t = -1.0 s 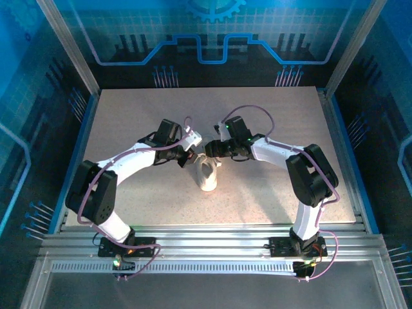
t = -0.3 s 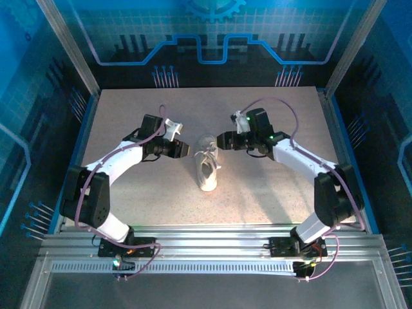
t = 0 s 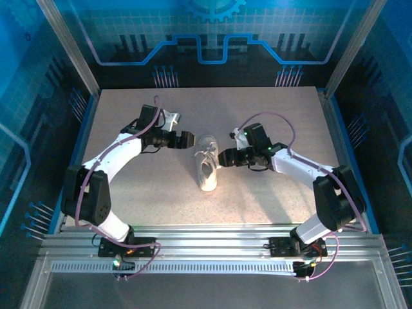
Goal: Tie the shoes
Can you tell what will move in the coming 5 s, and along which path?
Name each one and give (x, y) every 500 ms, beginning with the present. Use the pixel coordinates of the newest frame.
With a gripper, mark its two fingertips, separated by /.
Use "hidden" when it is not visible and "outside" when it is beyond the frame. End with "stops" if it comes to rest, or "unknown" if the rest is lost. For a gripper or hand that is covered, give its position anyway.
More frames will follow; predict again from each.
robot's left gripper: (177, 140)/(193, 141) (155, 140)/(173, 134) (182, 153)/(193, 144) (193, 153)/(202, 142) (199, 146)/(200, 145) (196, 140)/(196, 140) (193, 144)/(193, 143) (190, 151)/(190, 151) (188, 154)/(188, 153) (188, 155)/(188, 155) (169, 138)/(180, 134)
robot's right gripper: (219, 160)/(229, 159) (216, 165)/(226, 162) (217, 167)/(224, 164) (221, 163)/(221, 163) (223, 159)/(223, 159) (225, 158)/(225, 158) (227, 161)/(227, 161) (228, 164)/(228, 164) (228, 164)/(228, 164) (229, 166)/(229, 166) (235, 152)/(247, 148)

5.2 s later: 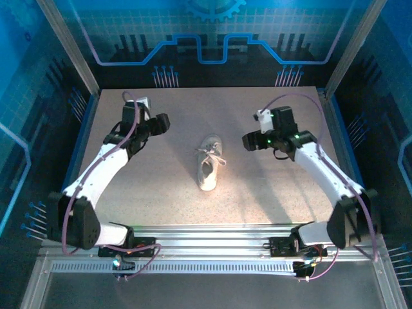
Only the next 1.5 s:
robot's left gripper: (149, 123)/(165, 120) (135, 150)/(158, 152) (138, 144)/(160, 146) (136, 143)/(157, 144)
robot's right gripper: (246, 140)/(262, 134) (270, 157)/(292, 153) (265, 149)/(286, 145) (267, 145)/(288, 143)

